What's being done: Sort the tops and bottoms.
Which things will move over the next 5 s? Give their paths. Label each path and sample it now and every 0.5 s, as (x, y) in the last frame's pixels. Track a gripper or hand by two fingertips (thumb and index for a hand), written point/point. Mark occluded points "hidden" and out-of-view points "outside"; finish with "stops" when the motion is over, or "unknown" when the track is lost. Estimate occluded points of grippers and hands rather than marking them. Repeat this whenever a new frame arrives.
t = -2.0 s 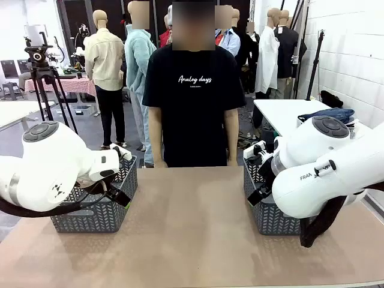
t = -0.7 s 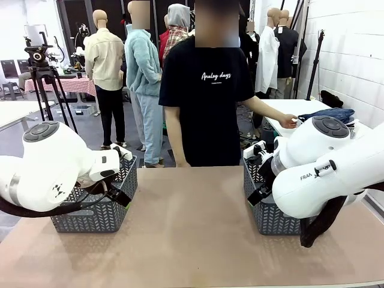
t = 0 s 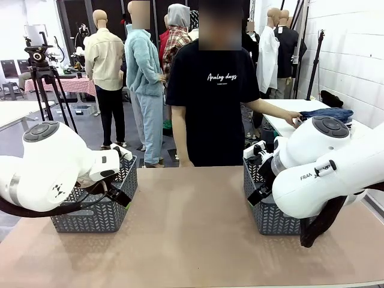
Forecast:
translucent white plastic basket: (325, 126) (295, 125) (267, 135) (227, 138) (202, 131) (187, 132) (188, 160) (192, 191) (187, 187) (176, 185) (173, 116)
light blue denim shorts: hidden hidden hidden (228, 143) (202, 136) (186, 135) (188, 160) (191, 192) (191, 195) (191, 199) (191, 200)
dark blue denim garment: (326, 116) (295, 115) (266, 123) (222, 121) (204, 114) (200, 121) (205, 165) (199, 206) stops
black garment: hidden hidden hidden (227, 136) (203, 129) (189, 124) hidden hidden hidden hidden hidden
white garment with black trim: (327, 123) (294, 123) (266, 133) (221, 130) (202, 122) (191, 118) hidden (192, 205) (192, 207) stops
hand on the left: (194, 171)/(190, 181) (210, 164)/(208, 171) (220, 147)/(218, 152) (199, 133)/(209, 155) (175, 114)/(184, 129) (167, 102)/(171, 114) (188, 123)/(186, 133) (206, 151)/(202, 158) (195, 143)/(190, 152) (174, 133)/(164, 147) (149, 79)/(146, 90)
hand on the right: (302, 116)/(298, 127) (290, 107)/(280, 113) (278, 112)/(273, 119) (254, 119)/(262, 130) (223, 100)/(226, 114) (202, 102)/(200, 117) (200, 142)/(196, 155) (198, 167)/(197, 183) (197, 162)/(195, 177) (195, 159)/(192, 172) (208, 160)/(211, 166)
robot's left gripper: (127, 206)/(108, 194) (131, 198)/(113, 186) (129, 193)/(111, 181) (130, 194)/(112, 181) (130, 194)/(112, 181) (121, 178)/(102, 165) (93, 155)/(74, 146) stops
robot's right gripper: (270, 190)/(251, 203) (275, 169)/(255, 182) (272, 186)/(253, 199) (273, 184)/(253, 196) (272, 184)/(253, 196) (284, 167)/(263, 179) (316, 143)/(292, 151) (320, 142)/(298, 148) (324, 138)/(301, 145) stops

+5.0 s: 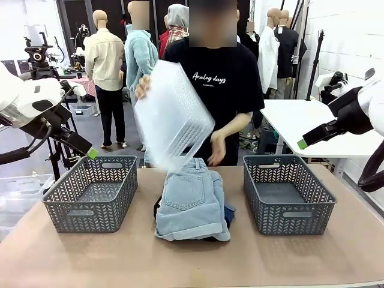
translucent white plastic basket: (173, 116) (234, 98) (308, 116) (312, 120) stops
hand on the left: (149, 79)/(146, 90) (207, 89)/(215, 106) (234, 123)/(242, 131) (208, 147)/(210, 154) (177, 169)/(173, 177) (180, 166)/(177, 174) (180, 165)/(178, 174) (180, 164)/(178, 173) (183, 160)/(183, 168) outside outside
hand on the right: (208, 160)/(211, 166) (268, 104)/(256, 110) (295, 109)/(283, 119) (284, 116)/(280, 127) (270, 129)/(264, 138) (259, 156)/(256, 164) (244, 165)/(247, 172) (241, 164)/(243, 172) (237, 162)/(239, 170) outside outside
robot's left gripper: (94, 155)/(75, 146) (94, 155)/(75, 146) (94, 155)/(75, 146) (94, 155)/(75, 146) (94, 155)/(75, 146) (94, 155)/(75, 146) (94, 155)/(75, 146) (94, 155)/(75, 146) (114, 153)/(94, 140) (148, 183)/(124, 172) (156, 185)/(131, 175)

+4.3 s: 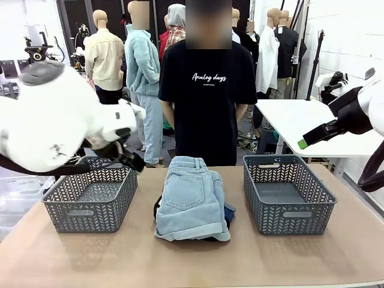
light blue denim shorts: (191, 200) (191, 200) (191, 200) (191, 200) (191, 200) (191, 200) (191, 200) (191, 200) (191, 199) (188, 174) (194, 146)
robot's left gripper: (139, 171)/(116, 159) (155, 186)/(131, 176) (157, 186)/(132, 177) (184, 191)/(158, 187) (190, 192)/(165, 189) (188, 190)/(163, 187) (187, 192)/(171, 190) (181, 191)/(176, 191) (179, 190)/(176, 189) (187, 155)/(185, 155) (194, 113)/(191, 113)

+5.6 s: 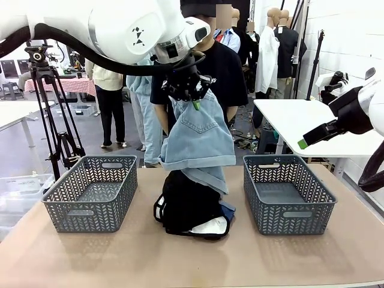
light blue denim shorts: (197, 139) (197, 140) (197, 140) (197, 140) (197, 140) (198, 140) (198, 141) (199, 141) (238, 129) (278, 136) (281, 131)
hand on the right: outside outside (285, 133)/(287, 140) (284, 132)/(286, 141) (281, 130)/(285, 143) (279, 128)/(284, 144) (279, 126)/(284, 143) (278, 125)/(283, 142) (278, 124)/(283, 142) outside outside
robot's left gripper: (197, 107)/(194, 107) (197, 108)/(194, 108) (197, 108)/(194, 108) (197, 108)/(194, 108) (197, 108)/(194, 108) (197, 108)/(194, 108) (197, 108)/(194, 108) (197, 108)/(194, 108) (233, 94)/(230, 94) (274, 96)/(271, 97) (280, 92)/(277, 92)
robot's right gripper: (324, 138)/(301, 145) (324, 138)/(301, 145) (324, 138)/(301, 145) (324, 138)/(301, 145) (324, 138)/(301, 145) (324, 138)/(301, 145) (355, 133)/(330, 139) outside/(376, 141) stops

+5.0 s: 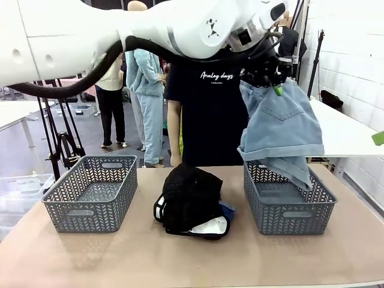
light blue denim shorts: (281, 131) (288, 151) (286, 171) (281, 187) (278, 190) stops
hand on the right: outside (253, 134)/(255, 144) (251, 157)/(254, 166) outside outside outside outside outside outside outside outside
robot's left gripper: (280, 92)/(277, 92) (283, 121)/(280, 121) (285, 146)/(282, 146) (279, 169)/(277, 169) (282, 177)/(272, 178) (294, 165)/(270, 167) (293, 161)/(264, 162) (293, 162)/(264, 163) (293, 162)/(264, 163) (293, 162)/(264, 163) (279, 160)/(251, 157)

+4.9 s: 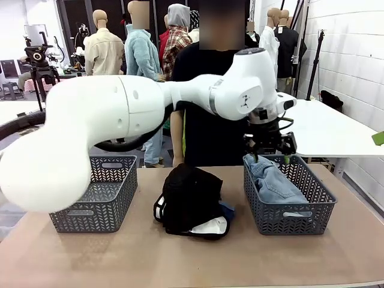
robot's left gripper: (288, 162)/(259, 160) (240, 136)/(214, 132) (211, 123)/(184, 122) (219, 127)/(192, 126) (159, 128)/(134, 129) (141, 118)/(114, 118) (143, 120)/(116, 120) (142, 117)/(115, 117) stops
robot's right gripper: outside/(376, 141) outside/(376, 141) outside/(376, 141) outside/(376, 141) outside/(376, 141) outside/(376, 141) outside/(376, 139) (308, 132)/(285, 135) (253, 122)/(232, 126) (250, 121)/(229, 126) (213, 131)/(192, 132)

